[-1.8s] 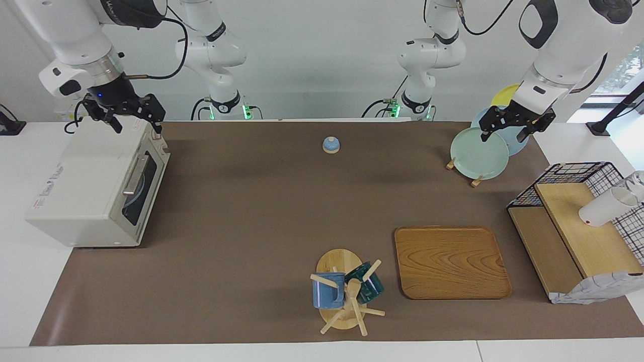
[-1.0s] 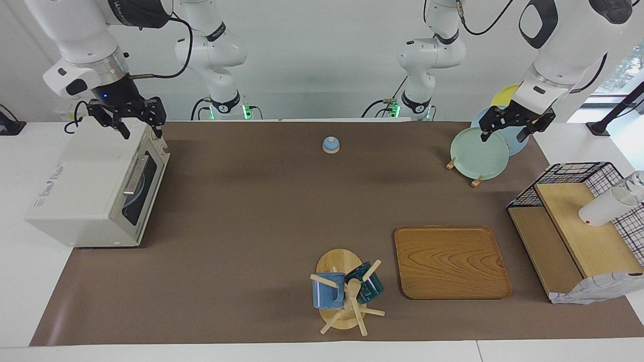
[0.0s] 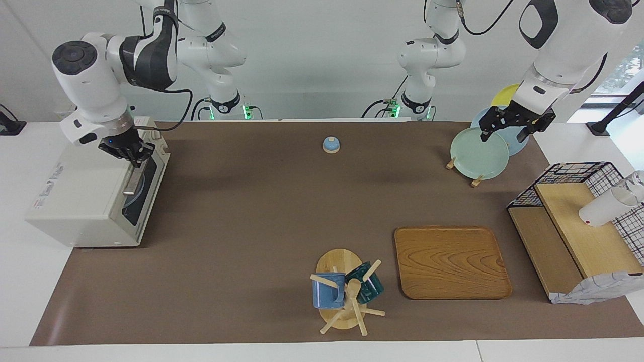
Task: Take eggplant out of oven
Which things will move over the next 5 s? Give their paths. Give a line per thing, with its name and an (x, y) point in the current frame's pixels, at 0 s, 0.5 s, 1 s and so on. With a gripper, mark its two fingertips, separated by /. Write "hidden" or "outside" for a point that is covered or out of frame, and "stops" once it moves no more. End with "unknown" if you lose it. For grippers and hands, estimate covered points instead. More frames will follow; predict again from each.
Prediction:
toaster oven door: (144, 191) (144, 191) (150, 192) (162, 195) (172, 200) stops
light blue plate: hidden (125, 188) (126, 188) (130, 189) (134, 189) (138, 190) (141, 190) (142, 190) (145, 192) (168, 193) (212, 193)
dark purple eggplant: hidden hidden hidden hidden (134, 190) (136, 191) (139, 192) (141, 192) (145, 193) (163, 192) (203, 191)
robot's right gripper: (137, 165)/(137, 165) (133, 174)/(134, 174) (150, 177)/(150, 178) (181, 192)/(182, 192) (198, 210)/(198, 210) (201, 219)/(201, 219) (183, 201)/(196, 202) (161, 194)/(175, 197) (170, 198)/(174, 199) (193, 189)/(194, 189) (254, 191)/(254, 191)

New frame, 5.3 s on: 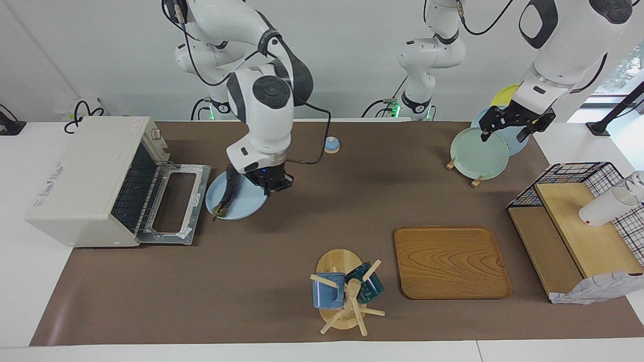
toaster oven door: (175, 203) (175, 203) (175, 203) (175, 203) (175, 203) (175, 203) (174, 202) (158, 194) (149, 192) (145, 191) (144, 191)
light blue plate: (235, 194) (314, 205) (322, 207) stops
dark purple eggplant: (228, 191) (307, 202) (319, 203) (326, 206) stops
robot's left gripper: (486, 138)/(520, 138) (486, 138)/(520, 138) (486, 138)/(520, 138) (485, 138)/(519, 138) (474, 139)/(509, 141) (420, 150)/(453, 155) (369, 177)/(399, 184) (332, 188)/(358, 197) (321, 191)/(346, 200) (320, 194)/(344, 203) (325, 198)/(336, 202)
robot's right gripper: (292, 201)/(293, 201) (341, 207)/(342, 207) (346, 207)/(350, 208) (262, 208)/(269, 210) (208, 214)/(208, 214) (207, 206)/(208, 206) (201, 205)/(201, 206) (173, 189)/(173, 189) (145, 182)/(156, 183) (140, 181)/(154, 182) (136, 161)/(164, 163)

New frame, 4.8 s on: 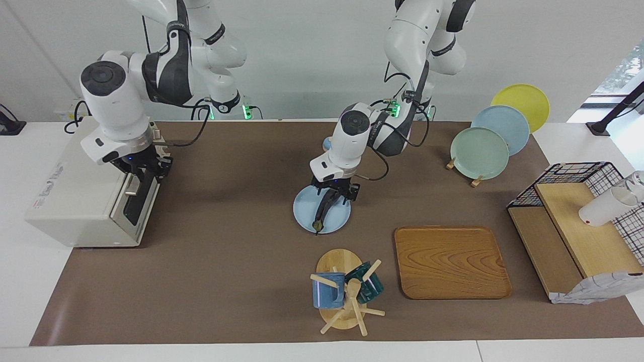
dark purple eggplant: (326, 206) (326, 209) (330, 211) (408, 230) (462, 247) (460, 256) (455, 262) stops
robot's left gripper: (324, 197)/(339, 202) (324, 197)/(335, 201) (333, 198)/(345, 201) (397, 210)/(410, 211) (452, 230)/(463, 229) (448, 251)/(460, 250) (446, 251)/(471, 249) (480, 219)/(510, 215) (486, 158)/(518, 155) (471, 143)/(502, 142) (476, 138)/(509, 137)
robot's right gripper: (141, 171)/(160, 173) (133, 147)/(169, 149) (120, 130)/(156, 133) (112, 129)/(148, 132) stops

